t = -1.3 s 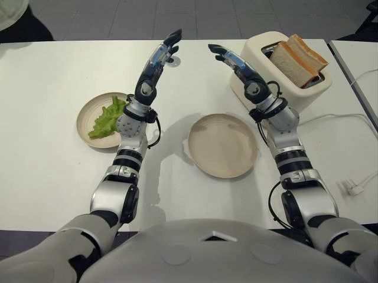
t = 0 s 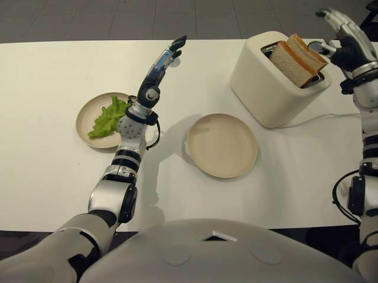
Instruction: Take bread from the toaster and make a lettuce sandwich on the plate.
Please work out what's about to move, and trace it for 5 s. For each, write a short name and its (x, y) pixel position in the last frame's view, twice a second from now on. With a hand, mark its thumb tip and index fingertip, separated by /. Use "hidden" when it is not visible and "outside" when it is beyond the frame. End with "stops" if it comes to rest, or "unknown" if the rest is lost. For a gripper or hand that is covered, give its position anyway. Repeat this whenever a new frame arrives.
slice of white bread: (302, 61) (298, 63) (268, 89) (238, 115) (209, 140) (197, 143) (196, 143) (202, 147) (206, 149) stops
slice of white bread: (291, 68) (291, 70) (291, 69) (291, 68) (291, 67) (291, 67) (291, 67) (291, 67) (291, 67) (291, 67) (281, 71)
green lettuce leaf: (110, 119) (110, 119) (110, 119) (110, 119) (110, 119) (111, 119) (157, 123) (188, 136) (199, 145) stops
round beige plate: (223, 146) (223, 146) (219, 146) (216, 146) (212, 146) (208, 150) stops
left robot hand: (152, 94)/(180, 52) (152, 94)/(180, 52) (145, 102)/(162, 69) (138, 111)/(144, 86) (131, 119)/(126, 103) (126, 117)/(128, 109) (165, 123)/(168, 115) (198, 140)/(205, 132) (209, 152)/(231, 130) (195, 140)/(223, 107) (174, 123)/(201, 82)
right robot hand: (309, 45)/(317, 14) (302, 58)/(309, 50) (271, 81)/(275, 72) (239, 103)/(241, 94) (207, 125)/(207, 116) (232, 112)/(206, 104) (255, 109)/(208, 97) (266, 104)/(213, 90) (283, 87)/(236, 63) (289, 78)/(278, 50) (284, 73)/(292, 49)

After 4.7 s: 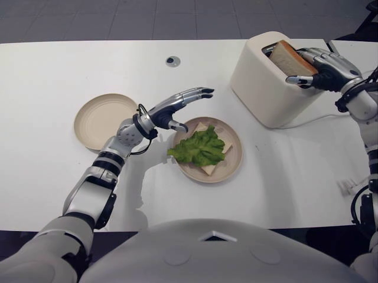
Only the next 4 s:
slice of white bread: (206, 149) (206, 149) (206, 149) (206, 150) (205, 146) (200, 128) (197, 119) (191, 108) (184, 91)
slice of white bread: (291, 67) (274, 73) (237, 122) (210, 149) (204, 141) (200, 125) (196, 115) (192, 103) (185, 86)
green lettuce leaf: (199, 147) (199, 147) (199, 147) (199, 148) hidden hidden hidden (187, 108) (181, 91)
round beige plate: (208, 150) (208, 150) (208, 150) (208, 150) (206, 144) (202, 127) (199, 117) (194, 106) (187, 88)
left robot hand: (187, 130)/(212, 96) (166, 117)/(193, 73) (129, 113)/(175, 60) (140, 157)/(198, 124) (182, 154)/(213, 130) (192, 141)/(207, 121) (187, 149)/(194, 138) (164, 138)/(182, 129) (144, 89)/(178, 71)
right robot hand: (286, 80)/(297, 52) (283, 69)/(288, 48) (247, 106)/(244, 94) (210, 131)/(201, 122) (205, 122)/(194, 117) (187, 101)/(192, 87) (211, 119)/(208, 108) (229, 131)/(226, 129) (206, 78)/(213, 75)

